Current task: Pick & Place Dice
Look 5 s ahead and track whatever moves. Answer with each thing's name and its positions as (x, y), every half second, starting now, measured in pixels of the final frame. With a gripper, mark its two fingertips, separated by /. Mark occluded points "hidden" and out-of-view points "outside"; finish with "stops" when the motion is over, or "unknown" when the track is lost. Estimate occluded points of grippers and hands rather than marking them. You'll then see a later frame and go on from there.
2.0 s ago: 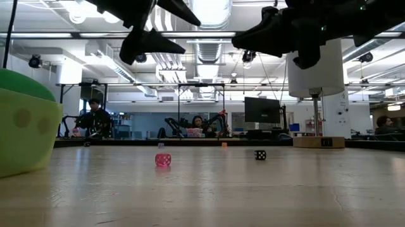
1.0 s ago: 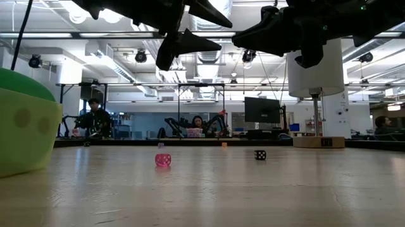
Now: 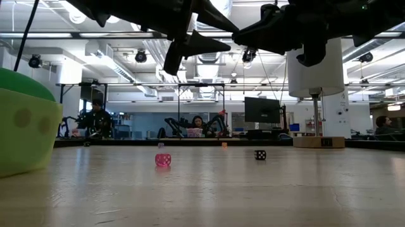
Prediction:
robot's left gripper: (230, 46)/(237, 29) (233, 45)/(239, 29) (234, 40)/(240, 24) (234, 39)/(240, 24) (234, 38)/(240, 23) (237, 41)/(243, 26) (245, 43)/(252, 29) (246, 43)/(252, 29) (247, 41)/(249, 36) stops

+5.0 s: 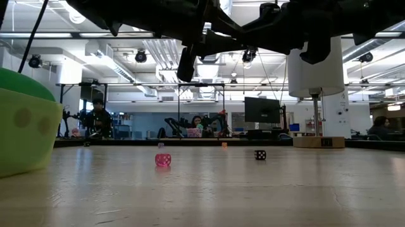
robot's left gripper: (247, 42)/(249, 36) (245, 40)/(248, 34) (238, 38)/(240, 32) (204, 36)/(206, 31) (163, 2)/outside (8, 19)/outside outside outside outside outside (72, 13)/outside
robot's right gripper: (236, 40)/(231, 37) (239, 42)/(233, 38) (243, 39)/(236, 34) (258, 23)/(248, 21) (260, 22)/(250, 19) (260, 21)/(250, 19) (260, 21)/(250, 19) (260, 21)/(250, 19) (260, 21)/(250, 19) (259, 22)/(250, 22) (266, 60)/(256, 61)

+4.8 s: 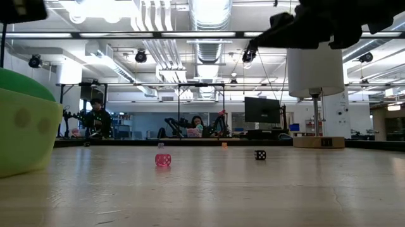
black die with white dots: (260, 155) (260, 155) (260, 155) (260, 155) (260, 155) (259, 155) (257, 150) (242, 101) (220, 34) (214, 28) (214, 30)
robot's left gripper: outside (92, 26)/(88, 14) (98, 26)/(96, 13) (99, 25)/(96, 13) (99, 25)/(96, 13) (99, 24)/(96, 12) (99, 24)/(97, 11) (103, 18)/(101, 4) (134, 8)/outside (161, 25)/(167, 11) (184, 28)/(191, 14)
robot's right gripper: (259, 45)/(251, 46) (271, 86)/(260, 86) (268, 123)/(258, 121) (263, 150)/(252, 145) (262, 155)/(253, 151) (261, 157)/(256, 155) (259, 157)/(257, 155) (245, 108)/(242, 107) (217, 24)/(216, 23) (213, 34)/(213, 33) (212, 32)/(212, 31)

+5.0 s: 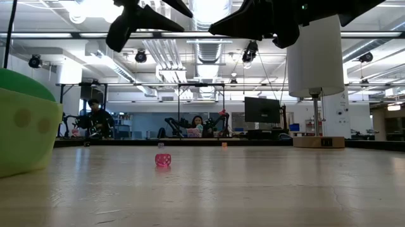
robot's left gripper: (184, 28)/(191, 14) (199, 39)/(206, 26) (204, 31)/(211, 17) (204, 33)/(212, 19) (210, 37)/(217, 25) (210, 37)/(217, 25) (210, 37)/(216, 27) (211, 35)/(214, 30) (210, 38)/(216, 28) (210, 41)/(217, 28) (212, 36)/(215, 32)

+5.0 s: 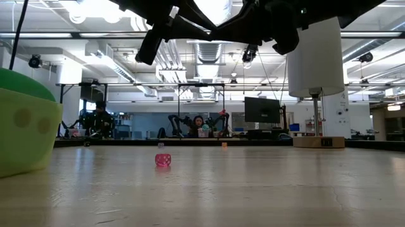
black die with white dots: (215, 34) (215, 34) (215, 34) (213, 40) (211, 42) (204, 40) (202, 39) (200, 39) hidden hidden hidden
robot's left gripper: (212, 36)/(215, 32) (212, 37)/(215, 31) (213, 37)/(215, 32) (212, 38)/(215, 33) (211, 41)/(214, 35) (204, 39)/(207, 34) (200, 40)/(202, 33) (199, 37)/(201, 30) (89, 21)/(88, 10) outside outside
robot's right gripper: (213, 35)/(212, 34) (213, 34)/(212, 33) (213, 34)/(212, 33) (212, 32)/(211, 30) (216, 26)/(214, 23) (237, 7)/(232, 9) stops

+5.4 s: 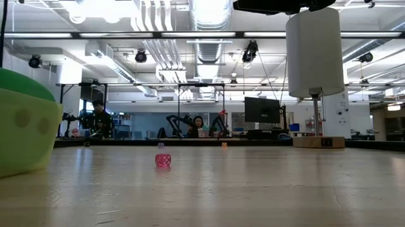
robot's left gripper: outside outside outside (48, 39)/(34, 22) (92, 32)/(86, 21) (97, 30)/(92, 18) (97, 30)/(92, 18) (97, 30)/(92, 18) (97, 31)/(92, 18) (97, 30)/(92, 18) (99, 26)/(95, 12)
robot's right gripper: (239, 6)/(234, 8) (238, 6)/(234, 8) (242, 16)/(238, 19) (243, 50)/(236, 51) (223, 88)/(215, 88) (193, 120)/(192, 122) (165, 139)/(168, 138) (160, 151)/(165, 148) (157, 163)/(163, 160) (161, 162)/(163, 161) (158, 135)/(160, 134)

